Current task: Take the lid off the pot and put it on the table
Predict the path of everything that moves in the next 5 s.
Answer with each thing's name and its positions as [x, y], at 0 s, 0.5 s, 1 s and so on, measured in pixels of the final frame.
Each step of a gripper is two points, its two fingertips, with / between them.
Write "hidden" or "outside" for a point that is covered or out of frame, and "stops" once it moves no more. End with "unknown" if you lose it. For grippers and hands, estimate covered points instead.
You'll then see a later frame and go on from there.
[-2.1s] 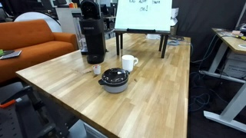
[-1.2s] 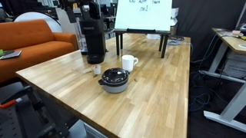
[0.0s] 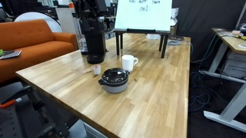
gripper: [102, 29]/[88, 30] [108, 41]/[95, 38] [110, 44]/[97, 41] [111, 44]/[97, 41] [114, 53]/[100, 49] [122, 63]/[109, 58] [122, 62]/[109, 57] [122, 68]/[109, 63] [123, 75]/[110, 69] stops

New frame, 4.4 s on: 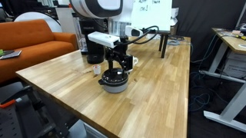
black pot lid: [115, 76] [115, 76] [115, 76] [115, 76] [115, 76] [115, 75] [113, 67] [104, 68] [91, 72] [80, 76] [78, 76]
gripper: [124, 77]/[111, 70] [124, 77]/[111, 70] [122, 75]/[111, 69] [119, 73]/[115, 70] [119, 73]/[115, 71] [120, 72]/[115, 70] [118, 64]/[114, 62] [109, 60]/[105, 59] [96, 69]/[92, 67] [83, 74]/[78, 72] [82, 73]/[78, 71]

